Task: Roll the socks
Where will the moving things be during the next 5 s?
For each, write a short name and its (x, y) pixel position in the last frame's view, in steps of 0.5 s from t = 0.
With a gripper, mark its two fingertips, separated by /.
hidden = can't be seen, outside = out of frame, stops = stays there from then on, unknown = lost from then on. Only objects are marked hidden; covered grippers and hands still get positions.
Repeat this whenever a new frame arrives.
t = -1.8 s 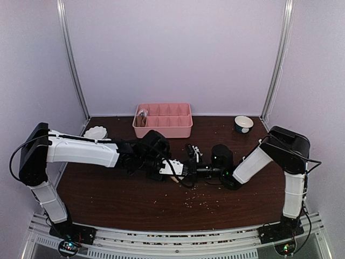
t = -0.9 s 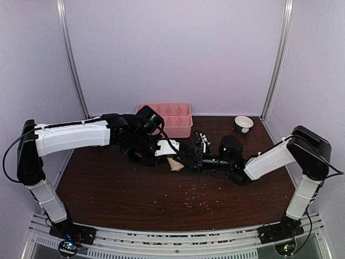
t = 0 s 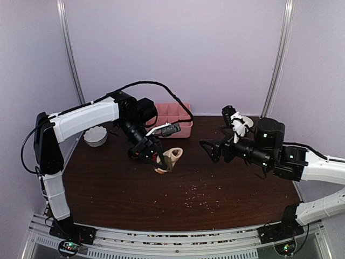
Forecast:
beige and olive sock: (169, 160) (166, 160) (166, 160) (165, 156) (167, 148) (161, 135) (153, 129) (152, 126) (151, 126) (145, 114) (144, 109)
left gripper: (163, 169)/(167, 167) (161, 169)/(164, 167) (160, 170)/(163, 168) (156, 169)/(159, 167) (152, 163)/(155, 160) (144, 144)/(146, 142) (140, 133)/(142, 130) (140, 128)/(142, 125) (141, 130)/(144, 127) (138, 119)/(141, 115) (140, 112)/(142, 109)
right gripper: (199, 144)/(201, 140) (183, 158)/(196, 138) (167, 166)/(176, 143) (164, 158)/(169, 147) (167, 147)/(169, 144) (164, 136)/(166, 133) (156, 130)/(159, 127) (155, 127)/(157, 125) (153, 127)/(156, 124) (156, 129)/(165, 127) (167, 148)/(171, 138)

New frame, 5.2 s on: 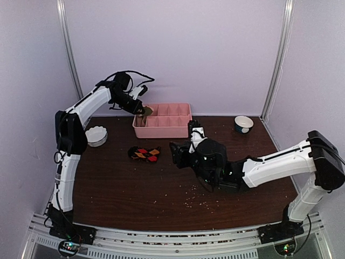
beige and olive sock: (146, 111) (147, 116) (149, 122) (151, 127) (149, 134) (147, 140) (148, 136) (150, 134) (151, 134) stops
black argyle sock: (144, 154) (144, 154) (144, 154) (144, 154) (139, 164) (135, 173) stops
pink divided organizer tray: (163, 120) (163, 122) (163, 123) (163, 124) (161, 136) (160, 146) (160, 146) (160, 146) (160, 146) (160, 145) (161, 143)
left gripper: (142, 114)/(144, 111) (144, 120)/(147, 117) (146, 125)/(149, 122) (147, 131)/(151, 128) (145, 138)/(148, 135) (143, 142)/(146, 140) (145, 139)/(148, 136) (146, 136)/(150, 134) (149, 139)/(153, 135) (135, 138)/(140, 135) (125, 140)/(130, 138)
right gripper: (174, 160)/(170, 144) (176, 162)/(173, 146) (179, 165)/(176, 149) (182, 167)/(178, 151) (184, 168)/(180, 152) (186, 168)/(182, 153) (187, 170)/(183, 156) (186, 174)/(182, 160) (184, 177)/(180, 163) (184, 174)/(180, 161) (181, 170)/(178, 157)

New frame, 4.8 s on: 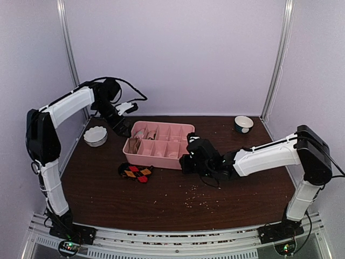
beige and olive sock: (151, 135) (155, 130) (159, 125) stops
black argyle sock: (135, 173) (135, 173) (135, 173) (135, 173) (135, 173) (136, 173) (136, 174) (137, 175) (139, 179) (151, 178) (161, 170)
pink divided organizer tray: (160, 145) (163, 140) (167, 134) stops
left gripper: (126, 137)/(131, 135) (123, 146)/(128, 144) (120, 155)/(126, 153) (74, 152)/(78, 148) (61, 159)/(69, 154) (66, 167)/(74, 164) (71, 172)/(79, 170) (77, 173)/(84, 171) (89, 173)/(95, 173) (100, 169)/(105, 168) (107, 160)/(112, 160)
right gripper: (183, 172)/(180, 159) (177, 166)/(174, 154) (171, 160)/(168, 148) (134, 182)/(127, 167) (132, 186)/(122, 171) (131, 184)/(122, 171) (130, 182)/(122, 172) (132, 180)/(127, 171) (138, 172)/(136, 167) (149, 165)/(150, 161) (156, 154)/(157, 151)

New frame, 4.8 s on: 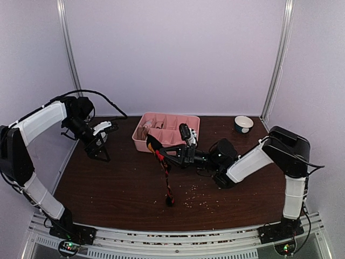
black argyle sock: (164, 168) (155, 173) (147, 177) (138, 181) (136, 178) (136, 176) (142, 173) (150, 170) (158, 167) (161, 178) (160, 187)
left gripper: (105, 161)/(110, 160) (112, 159)/(116, 158) (118, 158)/(121, 156) (122, 156)/(125, 154) (125, 156)/(128, 154) (126, 155)/(129, 154) (134, 159)/(138, 157) (145, 163)/(149, 161) (156, 167)/(160, 165) (155, 187)/(160, 184) (148, 201)/(154, 199)
right gripper: (160, 153)/(160, 149) (150, 156)/(151, 153) (141, 160)/(141, 157) (136, 165)/(136, 161) (142, 171)/(147, 158) (139, 167)/(149, 153) (150, 163)/(157, 152) (169, 161)/(172, 152) (187, 159)/(186, 153) (185, 154)/(182, 149) (178, 161)/(176, 155)

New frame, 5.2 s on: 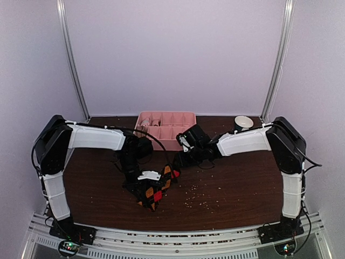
black argyle sock: (159, 188) (159, 188) (180, 179) (182, 180) (182, 180) (182, 180) (183, 179) (186, 176) (188, 172) stops
left gripper: (144, 205)/(150, 202) (143, 205)/(149, 203) (164, 197)/(169, 195) (163, 200)/(169, 198) (135, 167)/(148, 166) (123, 153)/(136, 148) (145, 185)/(164, 182) (159, 201)/(178, 199) (163, 198)/(179, 200) (171, 198)/(180, 199) (173, 197)/(180, 199)
right gripper: (176, 167)/(174, 161) (175, 175)/(173, 168) (199, 166)/(196, 159) (202, 152)/(200, 140) (205, 159)/(202, 146) (186, 177)/(183, 166) (186, 175)/(183, 166) (192, 179)/(188, 171) (198, 187)/(193, 177) (198, 190)/(192, 181) (201, 197)/(193, 187)

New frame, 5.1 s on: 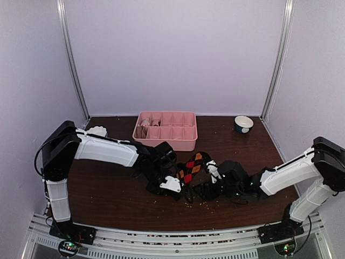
black argyle sock: (188, 173) (186, 177) (186, 177) (186, 177) (186, 178) (186, 178) (187, 176) (188, 176) (188, 177) (187, 178) (185, 181)
left gripper: (174, 197)/(180, 199) (169, 196)/(179, 191) (168, 196)/(177, 191) (168, 196)/(177, 191) (164, 195)/(178, 185) (159, 194)/(180, 177) (162, 199)/(180, 185) (167, 199)/(180, 189) (171, 198)/(180, 192) (172, 198)/(180, 186) (169, 199)/(176, 193)
right gripper: (202, 198)/(193, 188) (198, 211)/(190, 202) (181, 205)/(186, 199) (176, 203)/(182, 198) (171, 202)/(179, 198) (171, 203)/(177, 198) (183, 203)/(179, 196) (183, 203)/(179, 196) (182, 202)/(180, 197) (188, 203)/(184, 197) (213, 188)/(206, 173)

